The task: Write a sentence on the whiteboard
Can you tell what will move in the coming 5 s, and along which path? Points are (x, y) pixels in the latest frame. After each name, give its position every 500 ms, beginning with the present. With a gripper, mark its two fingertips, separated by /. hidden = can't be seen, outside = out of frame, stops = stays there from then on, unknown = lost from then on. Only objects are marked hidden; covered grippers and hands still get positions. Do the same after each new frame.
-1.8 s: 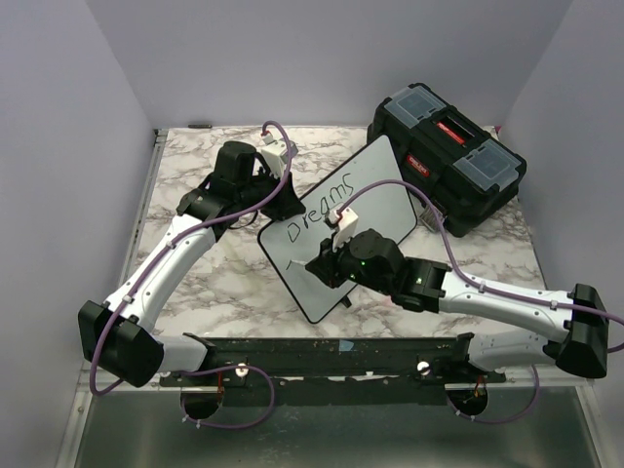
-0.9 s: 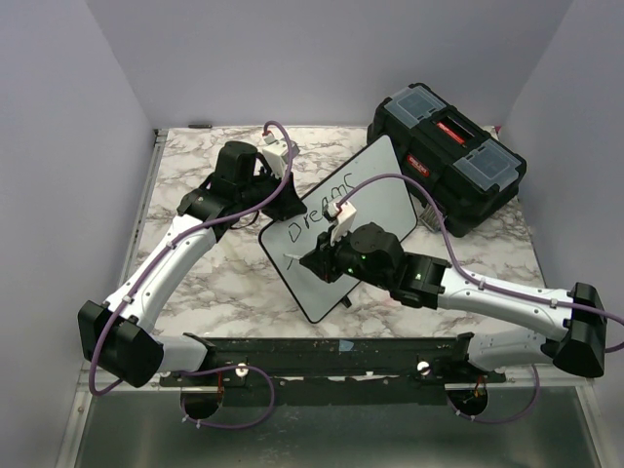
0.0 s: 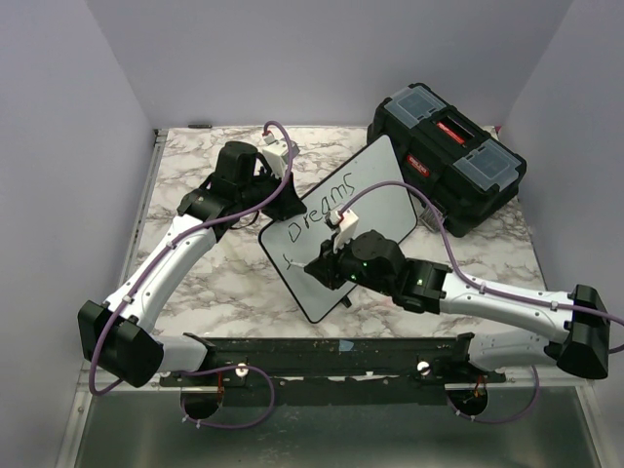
white marker pen: (313, 268) (318, 269) (323, 269) (323, 264) (324, 258) (323, 265) (326, 269) (325, 262) (324, 258) (325, 261) (330, 264)
robot's right gripper: (307, 265)/(309, 264) (317, 274)/(319, 273) (315, 263)/(317, 262) (319, 253)/(320, 252) (318, 254)/(320, 253) (317, 257)/(318, 256) (320, 266)/(322, 265) (321, 256)/(322, 255) (318, 252)/(320, 251) (321, 257)/(323, 256) (325, 261)/(327, 260)

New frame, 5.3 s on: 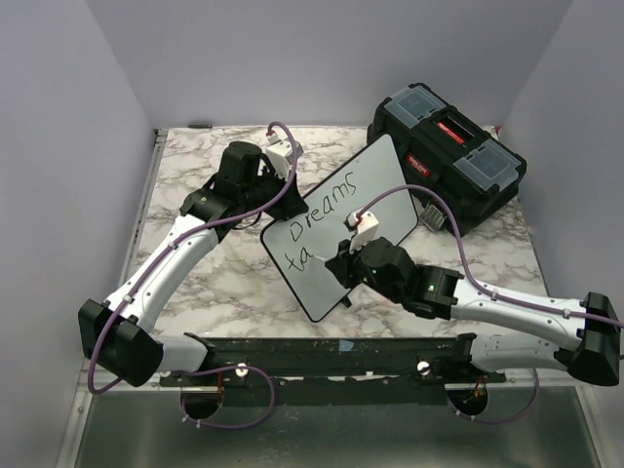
white marker pen: (333, 264) (332, 252) (325, 246) (325, 247) (329, 248) (333, 248) (332, 249) (331, 249) (330, 251) (329, 255) (330, 260)
robot's right gripper: (328, 260)/(330, 260) (330, 247)/(332, 246) (320, 239)/(322, 238) (326, 250)/(327, 250) (333, 263)/(335, 262) (330, 248)/(332, 247) (328, 243)/(330, 242) (326, 245)/(328, 244) (325, 246)/(327, 245) (324, 251)/(326, 250) (325, 254)/(327, 253)

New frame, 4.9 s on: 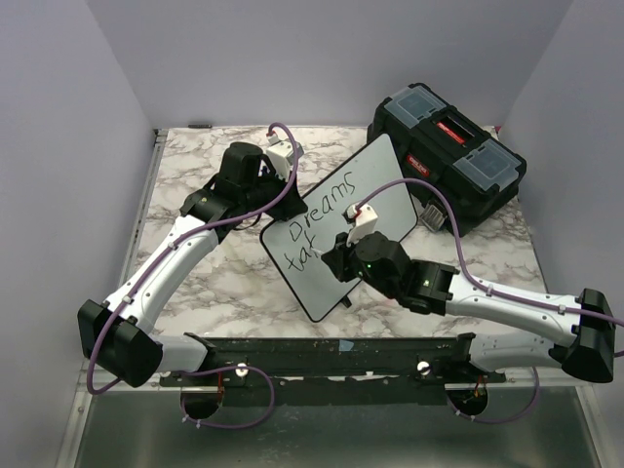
white marker pen: (329, 259) (332, 260) (343, 262) (352, 255) (362, 250) (371, 244) (367, 246) (363, 248) (358, 249) (353, 249) (348, 249)
robot's right gripper: (325, 254)/(327, 253) (329, 254)/(331, 254) (340, 258)/(342, 257) (348, 251)/(349, 250) (355, 237)/(357, 237) (366, 241)/(368, 240) (363, 245)/(364, 245) (356, 246)/(358, 246) (354, 244)/(355, 244) (349, 246)/(350, 245) (341, 246)/(343, 245)

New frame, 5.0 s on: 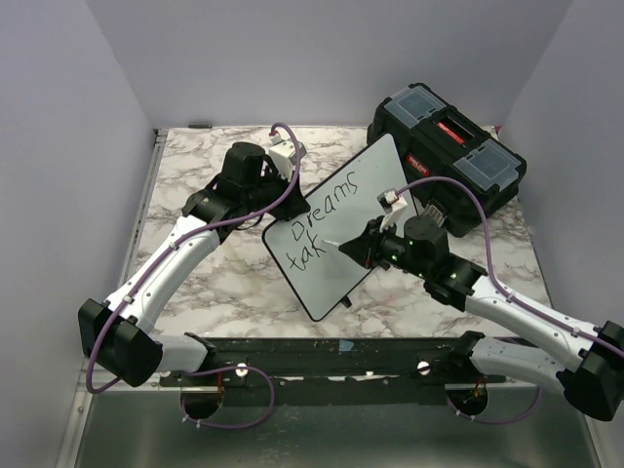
white marker pen: (348, 249) (344, 249) (344, 248) (349, 241) (347, 239) (346, 247) (353, 250) (365, 238) (372, 229) (371, 225) (367, 218)
robot's right gripper: (341, 246)/(343, 245) (337, 246)/(339, 246) (339, 245)/(340, 244) (345, 238)/(347, 237) (343, 234)/(344, 234) (338, 242)/(339, 242) (350, 249)/(351, 248) (361, 230)/(362, 230) (367, 225)/(369, 224) (366, 220)/(368, 220) (362, 213)/(364, 212)

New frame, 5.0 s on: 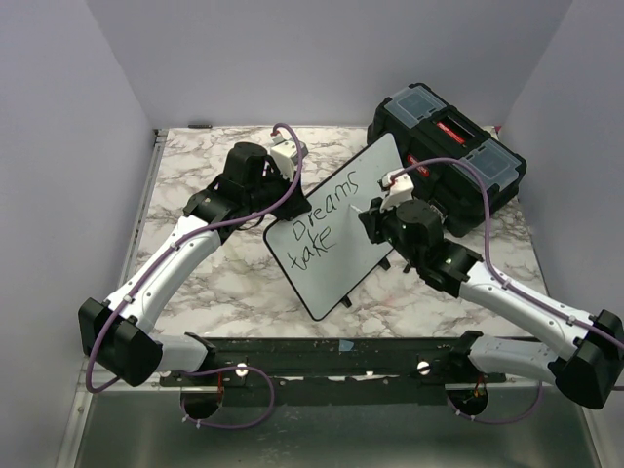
white marker pen: (367, 218) (363, 217) (363, 225) (365, 237) (365, 243) (361, 233) (361, 229) (366, 226) (368, 222) (368, 218) (368, 214)
robot's right gripper: (362, 213)/(364, 212) (357, 214)/(358, 213) (355, 220)/(357, 220) (360, 233)/(362, 233) (360, 244)/(361, 244) (356, 228)/(358, 227) (356, 226)/(358, 225) (363, 221)/(365, 221) (369, 211)/(371, 210) stops

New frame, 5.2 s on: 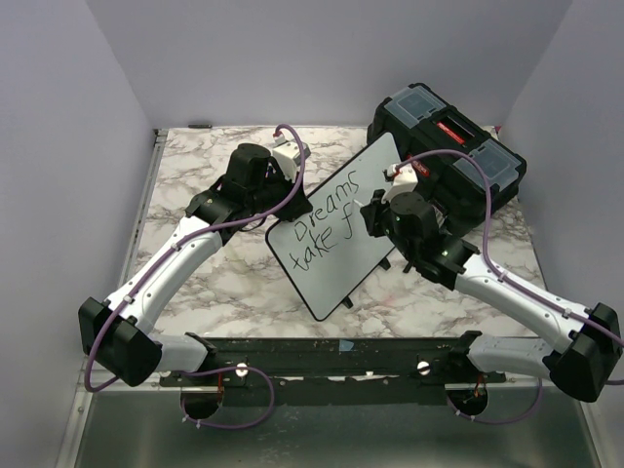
white marker pen: (368, 213) (367, 213) (368, 214) (371, 225) (373, 230) (374, 225) stops
robot's right gripper: (364, 208)/(366, 208) (363, 207)/(365, 207) (364, 210)/(366, 210) (367, 219)/(368, 218) (369, 226)/(370, 226) (372, 226)/(374, 226) (372, 212)/(374, 212) (370, 213)/(372, 213) stops

